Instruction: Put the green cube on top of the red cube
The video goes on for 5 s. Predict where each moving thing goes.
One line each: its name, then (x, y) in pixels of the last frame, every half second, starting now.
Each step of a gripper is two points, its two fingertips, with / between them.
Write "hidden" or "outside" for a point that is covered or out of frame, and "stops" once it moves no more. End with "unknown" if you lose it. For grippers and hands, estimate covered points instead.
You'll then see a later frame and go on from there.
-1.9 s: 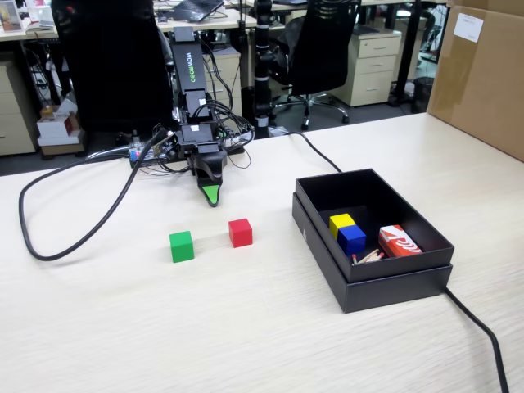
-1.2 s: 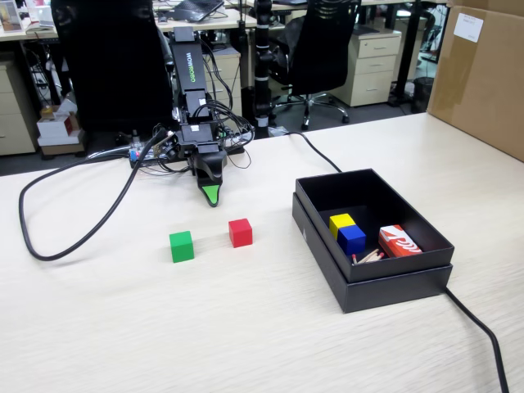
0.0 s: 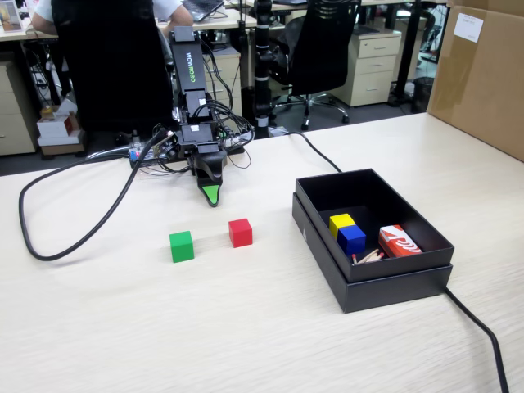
green cube: (182, 246) (182, 246) (182, 246) (182, 246) (182, 246) (182, 246) (181, 245) (192, 201) (215, 200) (239, 200) (239, 209)
black robot gripper: (218, 183)/(214, 205) (218, 183)/(214, 205) (216, 193)/(210, 200) (191, 199)/(187, 197) (180, 244)/(183, 227) (178, 264)/(181, 245) (177, 261)/(180, 246) (187, 216)/(190, 202) (212, 216)/(212, 202) (237, 215)/(234, 201) (237, 225)/(235, 210)

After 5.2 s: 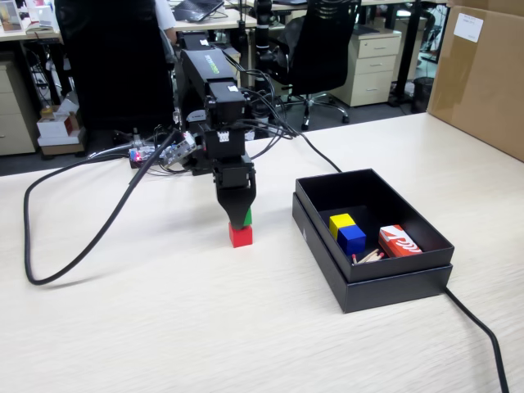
black robot gripper: (237, 228)/(235, 214) (238, 230)/(236, 215) (237, 231)/(235, 216) (237, 231)/(235, 216) (238, 232)/(236, 217) (238, 232)/(236, 217) (238, 232)/(236, 217) (235, 205)/(228, 197) (231, 179)/(221, 178) (226, 187)/(218, 187) (223, 189)/(216, 195)

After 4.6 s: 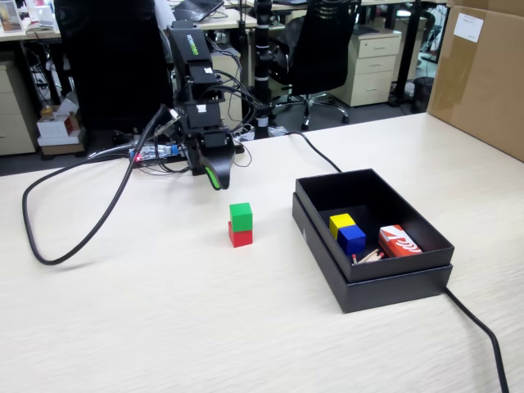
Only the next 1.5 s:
black robot gripper: (225, 188)/(218, 189) (223, 189)/(216, 196) (220, 190)/(214, 203) (219, 190)/(213, 207)

